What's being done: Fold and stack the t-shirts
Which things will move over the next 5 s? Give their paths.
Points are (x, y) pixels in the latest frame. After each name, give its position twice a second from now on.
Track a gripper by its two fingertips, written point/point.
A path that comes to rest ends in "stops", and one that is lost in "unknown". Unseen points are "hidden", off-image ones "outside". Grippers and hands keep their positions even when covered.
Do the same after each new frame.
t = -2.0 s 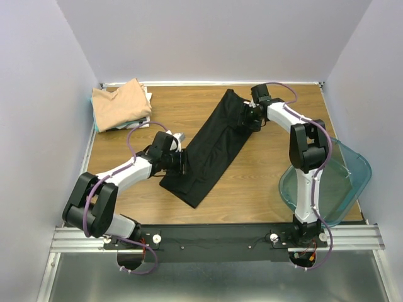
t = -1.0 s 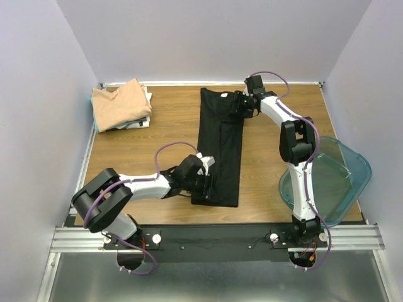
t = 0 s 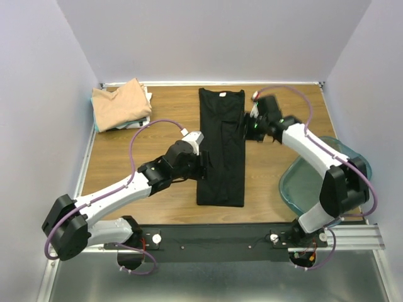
black t-shirt: (222, 148) (222, 148) (222, 148) (222, 148) (221, 148) (221, 148) (221, 143) (220, 137) (222, 131) (223, 126) (222, 124)
robot's left gripper: (203, 170)/(216, 172) (192, 188)/(204, 190) (194, 197)/(203, 199) (198, 199)/(203, 200) (200, 201)/(200, 201) (198, 202)/(198, 202) (198, 193)/(198, 193) (195, 170)/(195, 170) (199, 148)/(199, 148) (202, 130)/(202, 130) (195, 125)/(202, 125)
robot's right gripper: (234, 138)/(245, 140) (233, 189)/(244, 190) (238, 202)/(246, 202) (240, 205)/(244, 205) (243, 205)/(243, 205) (244, 206)/(244, 206) (240, 195)/(240, 195) (240, 174)/(240, 174) (242, 144)/(242, 144) (244, 130)/(244, 130) (237, 123)/(246, 124)

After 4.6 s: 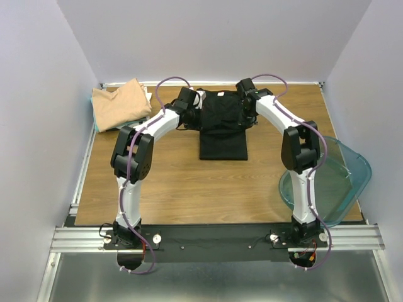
robot's left gripper: (201, 129)/(201, 129) (194, 124)/(202, 124) (195, 131)/(202, 132) (205, 146)/(212, 147) (207, 151)/(213, 152) (207, 151)/(214, 153) (202, 156)/(210, 158) (193, 152)/(201, 153) (193, 156)/(200, 157) (192, 159)/(199, 159) (194, 161)/(200, 162)
robot's right gripper: (244, 129)/(244, 129) (235, 121)/(247, 122) (230, 121)/(241, 122) (218, 131)/(228, 132) (216, 131)/(225, 132) (216, 113)/(225, 115) (229, 110)/(240, 113) (242, 148)/(253, 151) (242, 153)/(250, 155) (240, 157)/(245, 159) (241, 157)/(244, 158)

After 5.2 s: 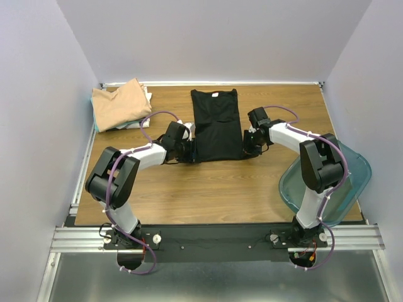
black t-shirt: (218, 126) (218, 126) (218, 127) (218, 135) (220, 148) (221, 158) (223, 162) (225, 162) (225, 157) (225, 150) (224, 147)
robot's left gripper: (195, 161)/(200, 161) (199, 160)/(200, 160) (199, 161)/(199, 161) (194, 170)/(194, 170) (194, 177)/(194, 177) (192, 179)/(192, 179) (197, 169)/(197, 169) (196, 164)/(196, 164) (197, 147)/(197, 147) (196, 143)/(196, 143) (187, 140)/(195, 139)
robot's right gripper: (241, 157)/(244, 158) (241, 157)/(243, 158) (242, 158)/(242, 158) (246, 166)/(246, 166) (247, 177)/(247, 177) (253, 181)/(253, 181) (255, 169)/(255, 169) (255, 161)/(255, 161) (251, 140)/(251, 140) (245, 129)/(245, 129) (237, 124)/(244, 124)

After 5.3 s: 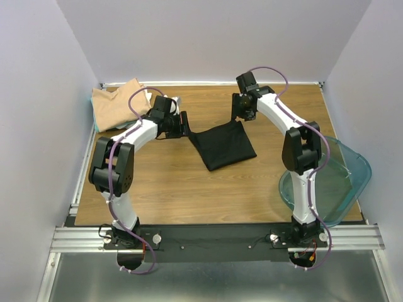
black t-shirt: (224, 146) (224, 146) (224, 146) (224, 146) (224, 147) (224, 147) (214, 144) (184, 124) (166, 107) (149, 95) (133, 87)
robot's left gripper: (181, 136)/(192, 135) (188, 144)/(197, 143) (195, 152)/(203, 150) (198, 151)/(206, 149) (201, 150)/(209, 147) (207, 150)/(208, 150) (197, 138)/(197, 138) (170, 114)/(170, 114) (157, 94)/(157, 94) (135, 86)/(135, 86) (120, 78)/(120, 78)
robot's right gripper: (233, 120)/(244, 120) (230, 133)/(240, 134) (228, 144)/(237, 144) (227, 144)/(237, 144) (226, 144)/(235, 145) (223, 146)/(232, 146) (225, 153)/(234, 153) (229, 159)/(238, 159) (230, 161)/(239, 161) (231, 164)/(240, 164) (231, 164)/(240, 164)

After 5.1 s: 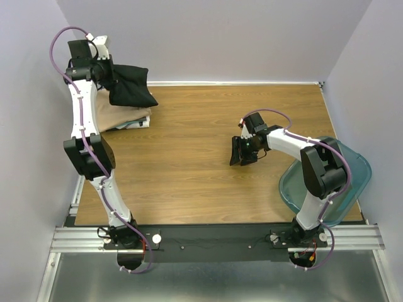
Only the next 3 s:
black t-shirt: (131, 86) (129, 92) (126, 97) (125, 101) stops
robot's left gripper: (119, 78)/(119, 78) (114, 85)/(114, 85) (108, 98)/(108, 98) (94, 102)/(109, 99) (107, 105)/(125, 102) (146, 132)/(164, 131) (158, 139)/(176, 140)
robot's right gripper: (231, 164)/(240, 165) (230, 165)/(240, 165) (232, 168)/(241, 168) (232, 165)/(242, 165) (235, 159)/(245, 160) (239, 152)/(250, 153) (246, 151)/(257, 152)

